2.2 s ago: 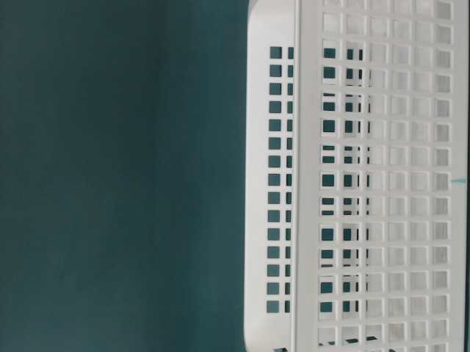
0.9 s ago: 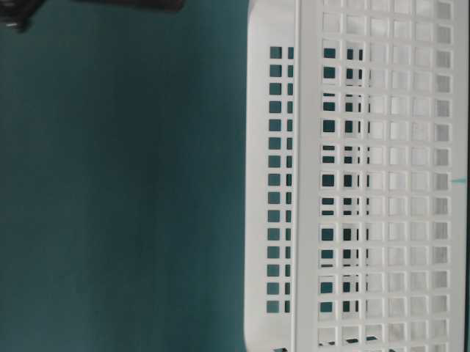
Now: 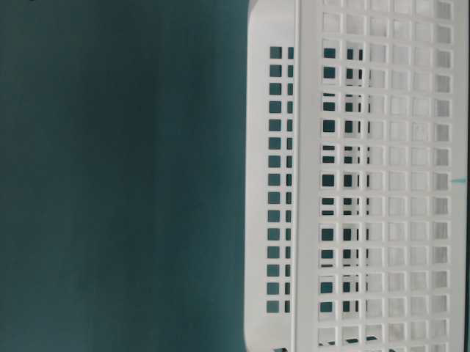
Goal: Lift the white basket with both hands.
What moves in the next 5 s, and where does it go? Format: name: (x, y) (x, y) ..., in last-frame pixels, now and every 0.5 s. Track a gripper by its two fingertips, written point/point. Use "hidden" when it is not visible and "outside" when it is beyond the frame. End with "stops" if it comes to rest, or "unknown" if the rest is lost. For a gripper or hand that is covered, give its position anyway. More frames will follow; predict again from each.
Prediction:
white plastic basket: (358, 178) (358, 178) (358, 178) (358, 178) (358, 178) (358, 178) (353, 179) (304, 181) (157, 176) (39, 173) (7, 175)
left gripper: outside outside (299, 326)/(297, 322) (340, 311)/(338, 308) (355, 322)/(353, 319) (363, 342)/(359, 340) (356, 344)/(353, 341) (302, 348)/(298, 344) (198, 346)/(194, 342) outside outside
right gripper: outside outside (311, 38)/(311, 32) (346, 45)/(346, 36) (360, 41)/(360, 36) (362, 19)/(363, 7) (357, 19)/(359, 7) (307, 17)/(310, 6) (166, 6)/(167, 1) (59, 2)/(60, 0) outside

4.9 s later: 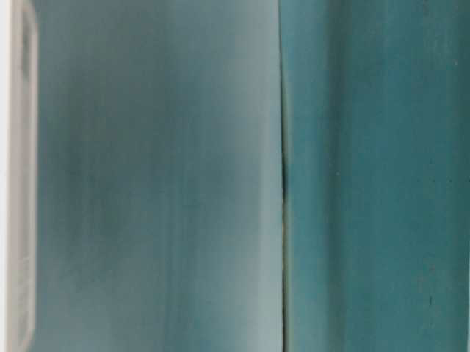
white plastic basket: (7, 175) hidden hidden hidden hidden hidden (62, 189) (178, 189) (277, 187) (323, 182) (345, 180)
right gripper: outside outside outside outside outside outside (65, 13)/(79, 3) (179, 18)/(195, 7) (273, 15)/(295, 5) (324, 12)/(343, 3) (347, 9)/(366, 1)

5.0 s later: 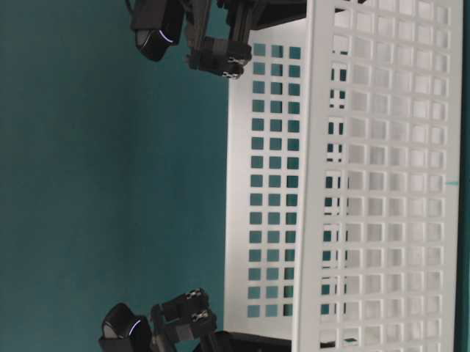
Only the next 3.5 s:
white plastic basket: (344, 180) (347, 177) (350, 179) (351, 179) stops
left gripper: (344, 350)/(339, 344) (349, 348)/(344, 342) (352, 350)/(347, 344) (352, 350)/(347, 344) (346, 329)/(338, 320) (326, 331)/(319, 322) (295, 334)/(292, 328) outside
right gripper: (347, 10)/(366, 1) (351, 7)/(368, 0) (352, 10)/(369, 1) (352, 13)/(370, 4) (351, 32)/(362, 20) (326, 50)/(319, 44) (238, 41)/(236, 37) (178, 27)/(176, 22)

